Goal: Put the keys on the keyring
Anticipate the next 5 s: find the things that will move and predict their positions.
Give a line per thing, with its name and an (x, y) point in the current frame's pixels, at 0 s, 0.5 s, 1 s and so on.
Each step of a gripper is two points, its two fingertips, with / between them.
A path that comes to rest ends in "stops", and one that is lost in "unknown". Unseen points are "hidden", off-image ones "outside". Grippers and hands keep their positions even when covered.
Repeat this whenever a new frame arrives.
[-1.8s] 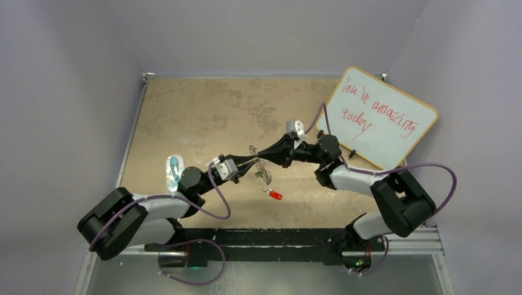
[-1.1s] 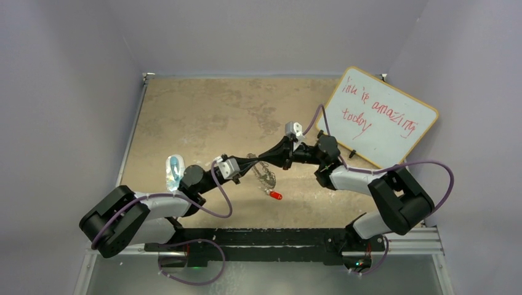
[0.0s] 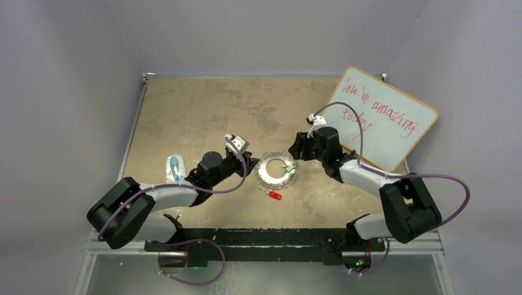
large metal keyring disc: (277, 170) (266, 171) (249, 176) (246, 177) (245, 173) stops
key with green tag: (288, 169) (277, 172) (256, 177) (253, 180) (250, 179) (250, 178) stops
robot's left gripper: (253, 153)/(259, 159) (243, 158)/(252, 160) (226, 160)/(239, 161) (227, 171)/(235, 171) (236, 152)/(243, 153) (222, 147)/(232, 150) (222, 146)/(233, 154) (230, 151)/(239, 159) (231, 144)/(240, 151) (231, 146)/(240, 153) (235, 149)/(243, 156)
robot's right gripper: (289, 150)/(299, 148) (274, 171)/(283, 170) (264, 169)/(275, 167) (265, 171)/(272, 167) (260, 179)/(268, 174) (272, 180)/(279, 170) (267, 184)/(268, 176) (260, 174)/(260, 169) (262, 180)/(262, 175) (260, 175)/(260, 175) (260, 169)/(260, 169)

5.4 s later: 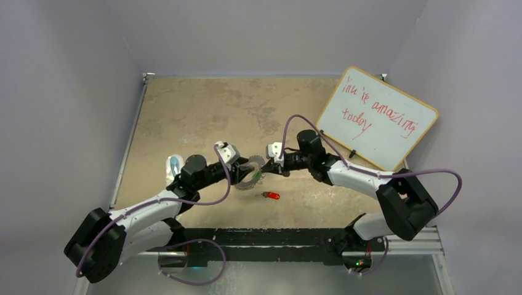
large metal keyring disc: (249, 172) (254, 176) (254, 176) (254, 176) (253, 176) (251, 177) (251, 177) (252, 177) (252, 175) (251, 175) (258, 180)
robot's left gripper: (249, 160)/(254, 167) (238, 157)/(247, 163) (229, 164)/(238, 165) (239, 157)/(245, 157) (226, 157)/(233, 157) (219, 153)/(228, 153) (219, 155)/(228, 155) (221, 155)/(230, 155) (239, 157)/(245, 161) (253, 171)/(256, 177) (258, 174)/(259, 177)
robot's right gripper: (261, 169)/(261, 169) (269, 177)/(273, 163) (278, 160)/(292, 145) (281, 153)/(298, 146) (266, 183)/(280, 173) (259, 189)/(267, 183) (262, 189)/(264, 187) (264, 187)/(264, 187) (266, 166)/(266, 166) (260, 171)/(260, 171) (257, 170)/(257, 170)

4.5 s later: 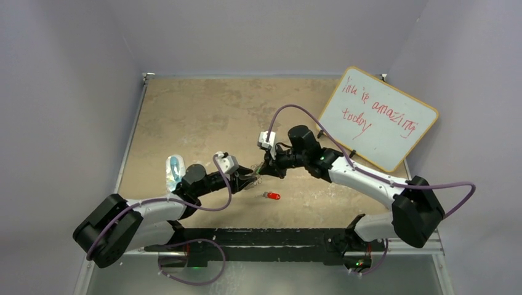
robot's right gripper: (259, 171)/(259, 171) (257, 170)/(257, 170) (255, 171)/(255, 171) (254, 171)/(254, 171) (255, 167)/(256, 159) (260, 169)/(260, 160) (256, 170)/(255, 163) (254, 172)/(253, 167) stops

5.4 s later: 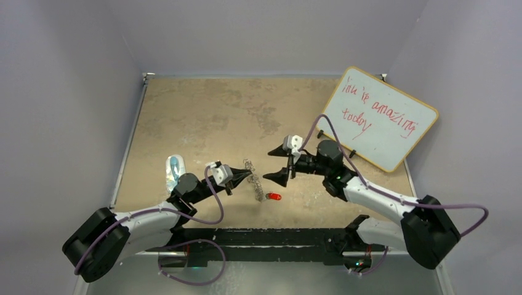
key with red tag: (272, 196) (272, 196) (272, 196) (272, 197) (271, 197) (270, 191) (268, 175) (262, 168) (256, 172) (256, 170) (258, 167)
robot's right gripper: (263, 174)/(267, 153) (271, 165)/(287, 157) (271, 181)/(277, 181) (271, 189)/(274, 189) (269, 191)/(270, 191) (269, 181)/(269, 181) (268, 163)/(268, 163) (260, 163)/(260, 163) (251, 169)/(251, 169) (251, 163)/(251, 163) (252, 163)/(252, 163)

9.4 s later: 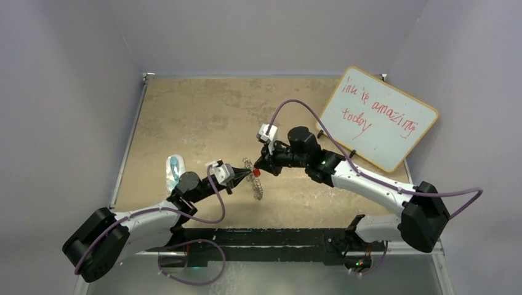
key with red tag: (256, 171) (256, 171) (255, 171) (255, 170) (257, 170) (256, 171) (257, 172) (257, 171) (258, 172) (267, 187) (273, 192)
robot's right gripper: (254, 164)/(254, 164) (252, 164)/(252, 164) (251, 164)/(251, 164) (253, 161)/(253, 161) (255, 163)/(255, 163) (254, 165)/(254, 165) (253, 165)/(253, 165) (255, 163)/(255, 163) (256, 162)/(256, 162) (253, 165)/(253, 165) (266, 168)/(273, 161)

